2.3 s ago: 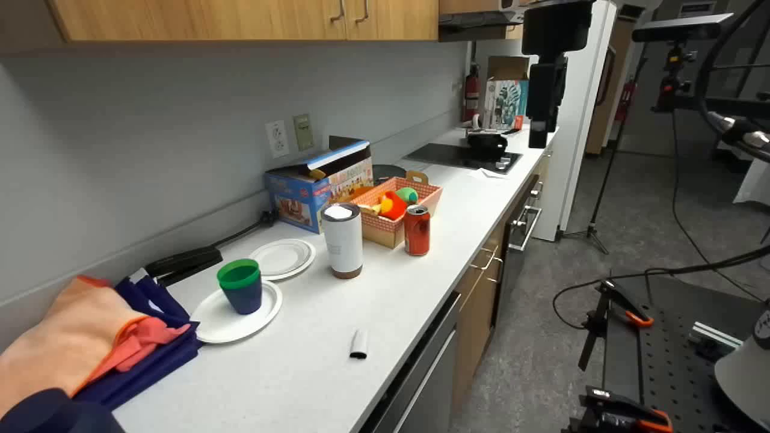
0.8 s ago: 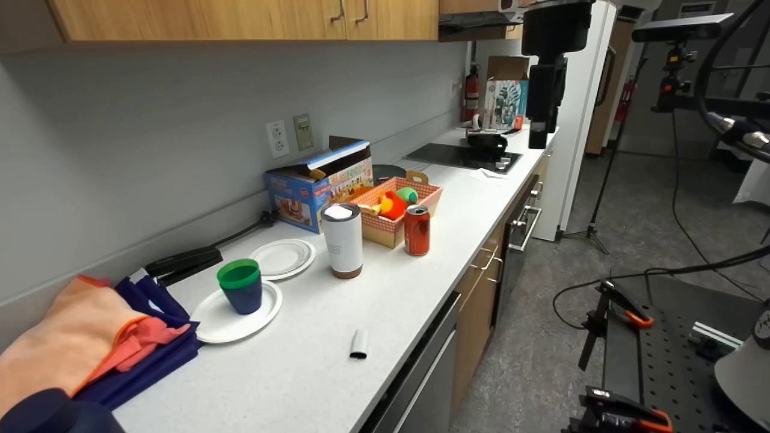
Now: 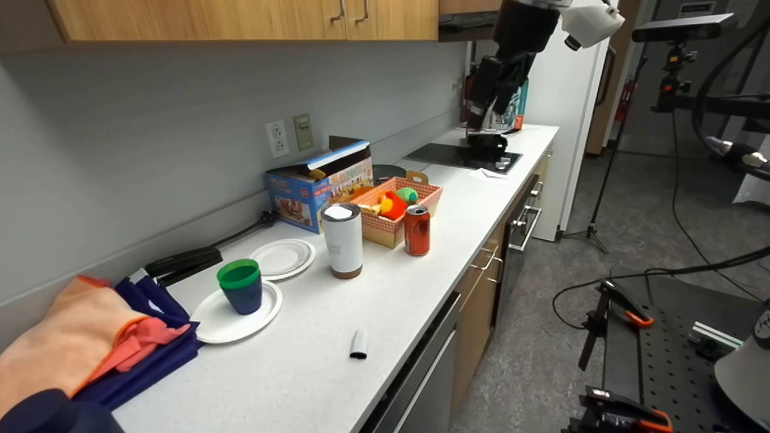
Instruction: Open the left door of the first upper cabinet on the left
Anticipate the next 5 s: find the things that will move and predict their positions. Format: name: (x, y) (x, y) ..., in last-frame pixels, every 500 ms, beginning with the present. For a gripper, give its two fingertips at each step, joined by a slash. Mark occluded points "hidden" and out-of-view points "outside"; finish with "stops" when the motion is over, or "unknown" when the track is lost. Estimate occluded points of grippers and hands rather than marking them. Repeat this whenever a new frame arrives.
gripper: (498, 111)/(475, 125) (500, 115)/(477, 130) (468, 114)/(444, 129) (430, 99)/(405, 113) (433, 98)/(408, 112) (463, 42)/(438, 56) outside outside outside outside outside

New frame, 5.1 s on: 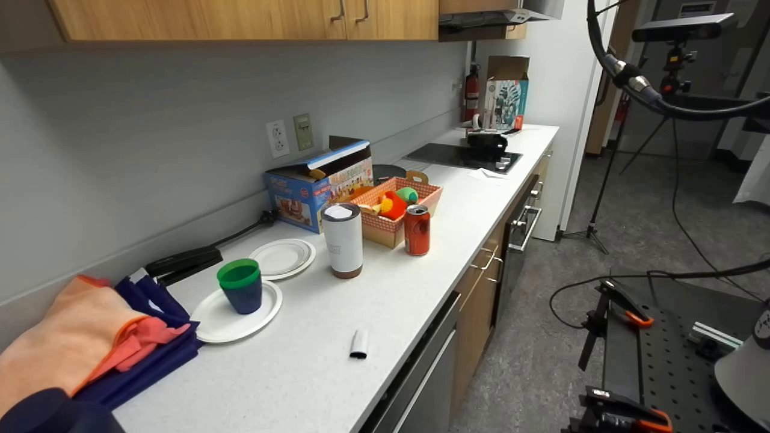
wooden cabinet door with metal handle: (202, 19) (202, 19) (202, 19) (202, 19) (203, 19) (210, 19) (225, 18) (241, 18) stops

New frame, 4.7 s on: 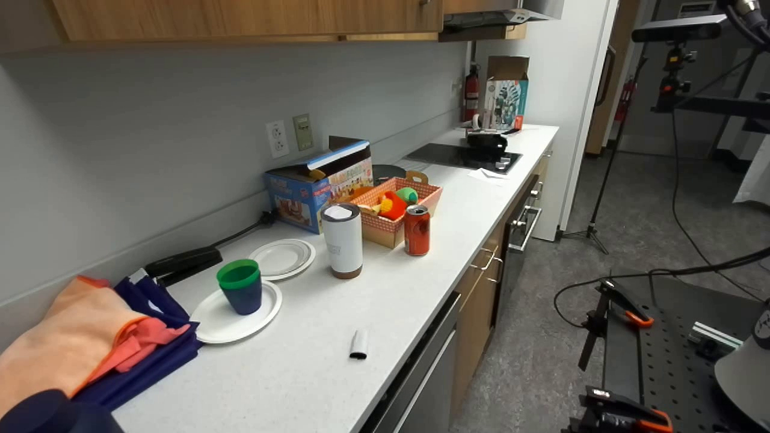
wooden cabinet door with metal handle: (245, 17) (245, 17) (245, 17) (245, 17) (245, 17) (247, 17) (251, 17) (259, 17) (264, 16) stops

